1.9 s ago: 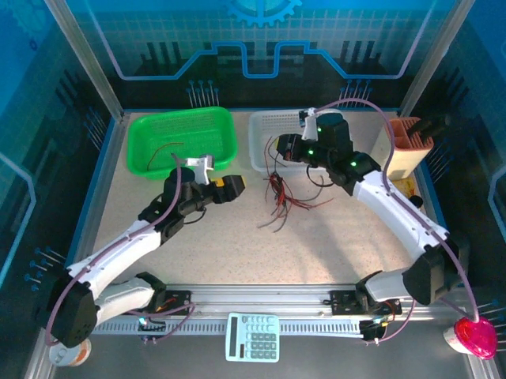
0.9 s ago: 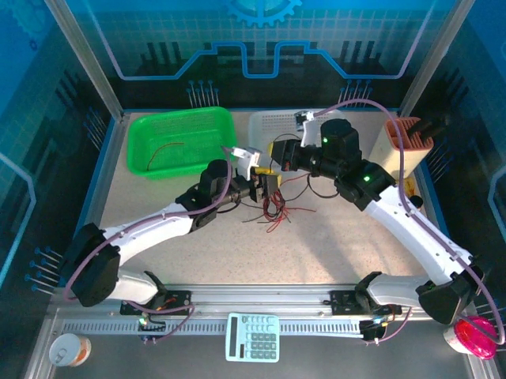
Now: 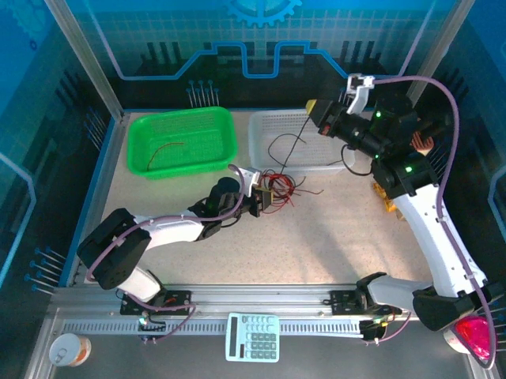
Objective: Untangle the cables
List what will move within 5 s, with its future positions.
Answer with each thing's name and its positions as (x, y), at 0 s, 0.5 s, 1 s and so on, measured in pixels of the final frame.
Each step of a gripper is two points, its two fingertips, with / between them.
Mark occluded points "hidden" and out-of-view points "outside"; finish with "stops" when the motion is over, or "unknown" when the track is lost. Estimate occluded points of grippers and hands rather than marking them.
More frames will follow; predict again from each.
tangle of red and black cables: (282, 182) (308, 191) (296, 194) (284, 196) (274, 198) (267, 209) (264, 218) (270, 216) (274, 220) stops
robot's left gripper: (270, 192)/(273, 194) (259, 186)/(273, 192) (276, 165)/(291, 177) (282, 174)/(287, 177) (281, 181)/(283, 181) (266, 202)/(268, 202) (268, 201)/(269, 201) (279, 200)/(279, 201) (283, 208)/(284, 209) (284, 211)/(284, 212) (285, 207)/(285, 207)
robot's right gripper: (309, 104)/(309, 104) (308, 104)/(308, 104) (281, 120)/(281, 120) (274, 118)/(275, 118) (294, 105)/(294, 105) (358, 51)/(358, 52) (320, 111)/(322, 113) (300, 133)/(316, 137) (284, 143)/(301, 146) (268, 154)/(285, 156) (280, 145)/(280, 146)

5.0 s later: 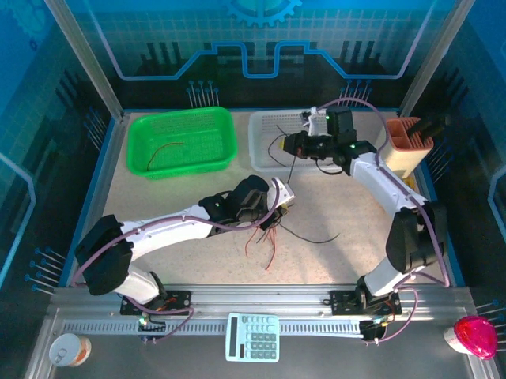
tangle of red and black cables: (277, 220) (282, 209) (286, 198) (291, 188) (278, 207) (280, 193) (289, 184) (295, 176) (307, 180) (319, 200) (309, 213)
robot's left gripper: (285, 207)/(285, 208) (279, 200)/(284, 207) (264, 201)/(275, 213) (267, 183)/(284, 201) (278, 180)/(288, 190) (281, 183)/(284, 186) (277, 177)/(280, 180) (278, 179)/(283, 183) (269, 181)/(279, 187) (252, 186)/(271, 193) (257, 201)/(274, 208)
robot's right gripper: (280, 146)/(280, 146) (291, 120)/(291, 120) (293, 109)/(294, 109) (274, 121)/(275, 121) (260, 132)/(260, 132) (270, 120)/(270, 120) (306, 98)/(307, 98) (323, 81)/(323, 81) (324, 84)/(325, 84) (302, 122)/(302, 122) (290, 138)/(291, 138)

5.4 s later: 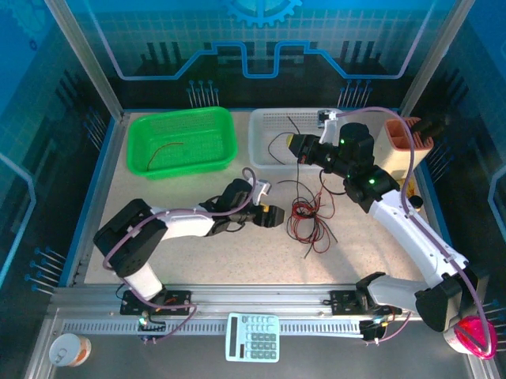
tangle of red and black cables: (308, 213) (307, 213) (304, 208) (300, 201) (300, 193) (300, 188) (282, 207) (277, 212) (269, 213) (266, 217) (266, 217)
robot's left gripper: (268, 209)/(285, 215) (285, 207)/(298, 213) (296, 205)/(300, 207) (288, 206)/(290, 206) (286, 199)/(287, 200) (283, 195)/(284, 195) (276, 200)/(279, 201) (259, 199)/(269, 199) (249, 189)/(264, 191) (246, 180)/(263, 184) (256, 186)/(257, 186)
robot's right gripper: (288, 138)/(289, 139) (286, 139)/(287, 139) (287, 133)/(287, 133) (315, 123)/(315, 123) (352, 110)/(353, 111) (372, 108)/(372, 108) (299, 158)/(300, 158) (298, 196)/(299, 196) (300, 213)/(318, 216) (302, 207)/(322, 210) (300, 204)/(320, 206)

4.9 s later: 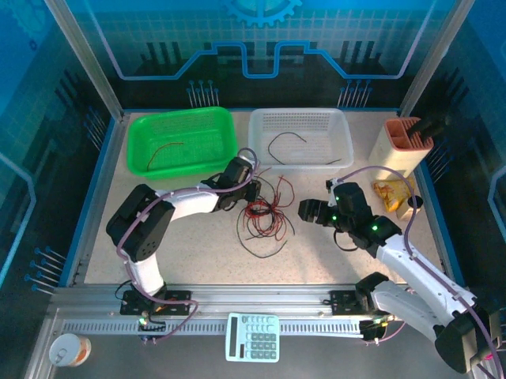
tangle of red and black cables: (266, 217) (267, 216) (270, 216) (272, 209) (275, 187) (280, 184) (280, 208) (285, 226) (287, 234) (287, 234) (283, 226)
robot's left gripper: (255, 186)/(257, 186) (259, 177)/(259, 177) (270, 183)/(270, 183) (272, 178)/(274, 180) (271, 184)/(280, 188) (268, 195)/(273, 198) (259, 189)/(268, 193) (261, 198)/(271, 202) (269, 206)/(280, 211) (266, 197)/(277, 202) (263, 189)/(274, 193)
robot's right gripper: (302, 206)/(321, 209) (288, 187)/(307, 190) (270, 165)/(287, 167) (268, 156)/(268, 156) (268, 114)/(269, 114) (283, 93)/(283, 93) (277, 146)/(278, 146) (294, 188)/(295, 188) (303, 203)/(304, 203) (297, 222)/(312, 223) (304, 229)/(305, 229)

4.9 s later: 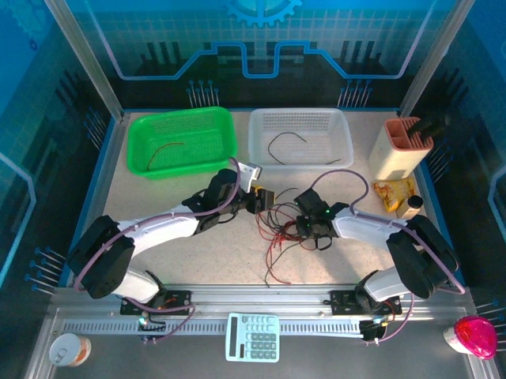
tangle of red and black cables: (285, 231) (278, 204) (274, 199) (271, 198) (271, 201) (272, 205) (272, 207) (273, 209) (272, 207) (271, 205) (269, 203)
robot's left gripper: (263, 190)/(274, 194) (260, 188)/(273, 194) (254, 186)/(269, 191) (263, 184)/(267, 186) (260, 188)/(261, 189) (247, 178)/(250, 178) (252, 187)/(263, 188) (261, 199)/(269, 200) (265, 193)/(265, 193) (256, 189)/(256, 189) (258, 190)/(258, 190)
robot's right gripper: (302, 230)/(307, 230) (289, 195)/(289, 195) (283, 187)/(284, 187) (280, 185)/(281, 185) (282, 189)/(282, 189) (294, 196)/(294, 196) (292, 194)/(292, 195) (285, 195)/(286, 195) (295, 194)/(296, 194) (289, 196)/(303, 200) (275, 182)/(291, 179)

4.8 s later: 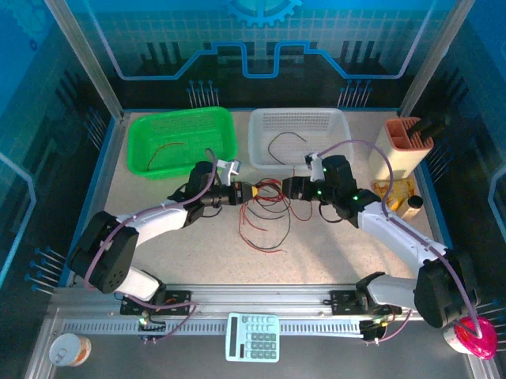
tangle of red and black cables: (269, 204) (268, 203) (268, 202) (264, 202) (258, 205) (256, 208) (255, 208) (255, 208) (259, 207) (264, 204) (269, 202)
robot's left gripper: (256, 191)/(256, 191) (259, 190)/(259, 190) (254, 187)/(254, 187) (242, 191)/(242, 191) (232, 197)/(232, 197) (225, 202)/(235, 199) (217, 182)/(239, 179) (217, 178)/(240, 176) (218, 179)/(240, 176) (220, 174)/(241, 171) (230, 166)/(250, 167)
robot's right gripper: (283, 185)/(299, 184) (272, 187)/(280, 185) (300, 187)/(301, 187) (317, 192)/(317, 192) (319, 197)/(322, 198) (316, 197)/(329, 201) (294, 211)/(311, 211) (287, 234)/(304, 229) (292, 232)/(293, 231) (283, 171)/(284, 171) (278, 147)/(278, 147)

